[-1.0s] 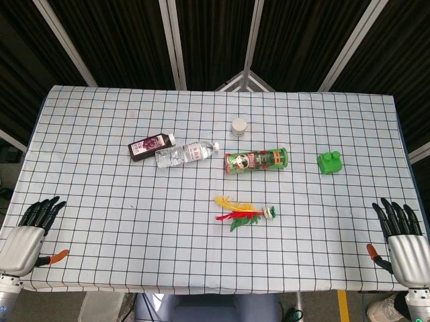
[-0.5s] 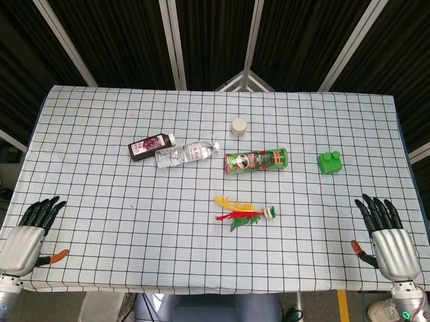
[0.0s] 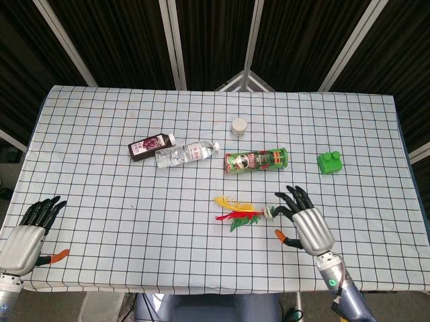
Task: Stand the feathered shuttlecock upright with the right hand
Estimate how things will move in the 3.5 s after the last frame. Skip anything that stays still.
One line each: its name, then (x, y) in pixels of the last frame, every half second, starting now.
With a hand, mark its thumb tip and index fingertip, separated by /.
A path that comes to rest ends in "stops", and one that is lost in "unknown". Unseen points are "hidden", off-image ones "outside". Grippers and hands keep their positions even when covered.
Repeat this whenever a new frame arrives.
feathered shuttlecock: (247, 213) (247, 213) (247, 213) (247, 213) (247, 212) (266, 201) (299, 193) (298, 195)
right robot hand: (276, 231)/(273, 215) (237, 232)/(233, 218) (225, 225)/(222, 214) (224, 222)/(223, 217) (227, 217)/(227, 214) (260, 198)/(261, 195) (316, 197)/(318, 168) (339, 214)/(345, 176)

